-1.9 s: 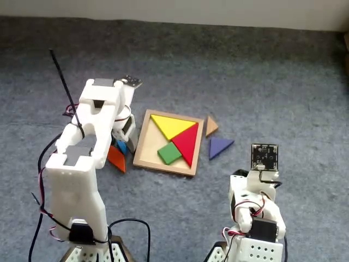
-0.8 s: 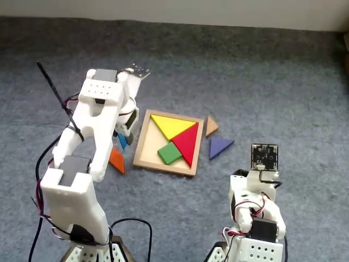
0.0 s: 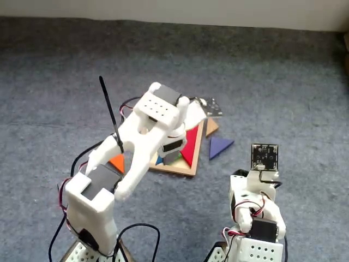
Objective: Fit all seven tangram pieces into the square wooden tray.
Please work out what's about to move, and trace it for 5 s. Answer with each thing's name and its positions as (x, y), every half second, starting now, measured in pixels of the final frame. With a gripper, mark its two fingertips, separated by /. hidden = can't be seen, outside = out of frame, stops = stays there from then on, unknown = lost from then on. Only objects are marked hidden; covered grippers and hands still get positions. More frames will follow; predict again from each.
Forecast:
small blue triangle: (162, 159) (168, 179) (168, 179) (168, 179) (168, 179) (166, 177) (165, 177) (164, 178) (159, 177) (156, 176) (156, 176)
left gripper: (160, 156)/(166, 164) (168, 161)/(173, 169) (168, 162)/(172, 170) (165, 170)/(168, 179) (161, 176)/(167, 187) (162, 168)/(168, 177) (162, 163)/(167, 171) (160, 170)/(168, 182) (156, 173)/(164, 185) stops

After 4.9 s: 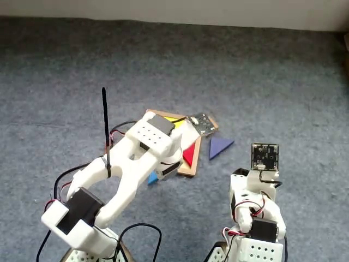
small blue triangle: (156, 176) (155, 176) (155, 176) (155, 176) (155, 176) (158, 173) (162, 165) (168, 163) (176, 165) (183, 165) (182, 162)
large yellow triangle: (172, 126) (172, 126) (173, 125) (179, 123) (179, 123) (179, 123) hidden hidden hidden hidden (179, 123)
left gripper: (156, 171)/(162, 181) (147, 172)/(162, 191) (145, 171)/(164, 194) (148, 167)/(163, 184) (151, 170)/(161, 180) (155, 168)/(164, 178) (161, 161)/(168, 170) (167, 158)/(171, 168) (172, 160)/(176, 171) (177, 160)/(179, 171) (177, 153)/(180, 163)

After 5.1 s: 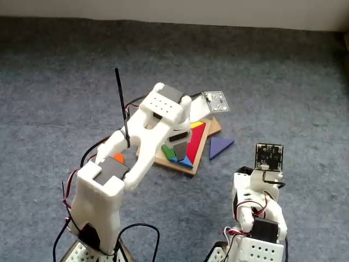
left gripper: (177, 151)/(180, 161) (177, 152)/(180, 162) (177, 152)/(182, 162) (171, 138)/(175, 146) (162, 144)/(167, 151) (152, 148)/(158, 155) (142, 153)/(150, 160) (120, 163)/(128, 168) (95, 175)/(104, 178) (99, 181)/(107, 183) (95, 180)/(104, 182)
right gripper: (249, 172)/(240, 171) (249, 172)/(240, 171) (249, 172)/(240, 171) (249, 172)/(240, 171) (249, 172)/(240, 171) (249, 172)/(240, 171) (249, 172)/(240, 171) (250, 174)/(241, 173) (250, 176)/(242, 175) (258, 169)/(249, 168) (239, 150)/(227, 149)

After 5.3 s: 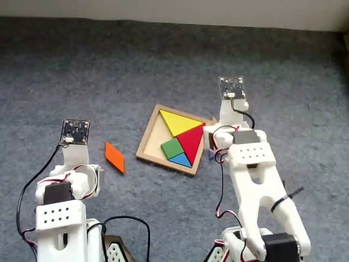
right gripper: (224, 142)/(210, 141) (222, 132)/(206, 132) (228, 132)/(212, 132) (225, 130)/(211, 130) (217, 129)/(206, 130) (204, 130)/(193, 131) (192, 131)/(180, 132) (181, 133)/(170, 134) (175, 135)/(164, 136) (169, 137)/(157, 138) (166, 144)/(154, 145)

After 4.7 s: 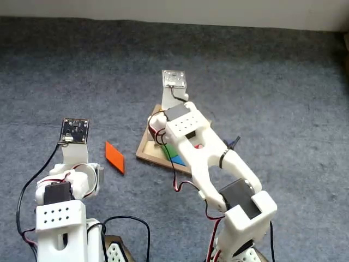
purple triangle: (219, 146) (219, 146) hidden (219, 146) (219, 146) (219, 146) (219, 146) (219, 145) (218, 142) (218, 140) (219, 139)
right gripper: (166, 138)/(155, 139) (170, 141)/(158, 142) (172, 137)/(160, 138) (175, 138)/(162, 139) (196, 137)/(182, 138) (217, 137)/(202, 136) (222, 146)/(206, 137) (224, 153)/(204, 141) (224, 149)/(206, 135) (224, 143)/(206, 129) (224, 139)/(206, 124)

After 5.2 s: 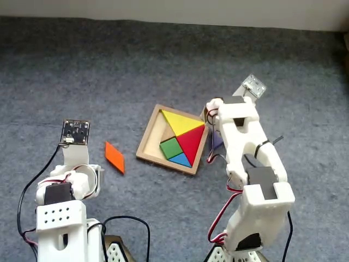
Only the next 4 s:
purple triangle: (219, 139) (219, 139) (220, 139) (220, 141) (218, 145) (216, 146) (221, 149) stops
right gripper: (224, 139)/(206, 124) (226, 139)/(208, 124) (228, 140)/(211, 125) (229, 143)/(212, 128) (225, 144)/(207, 131) (219, 145)/(199, 134) (226, 150)/(205, 140) (228, 152)/(208, 142) (229, 151)/(209, 142)

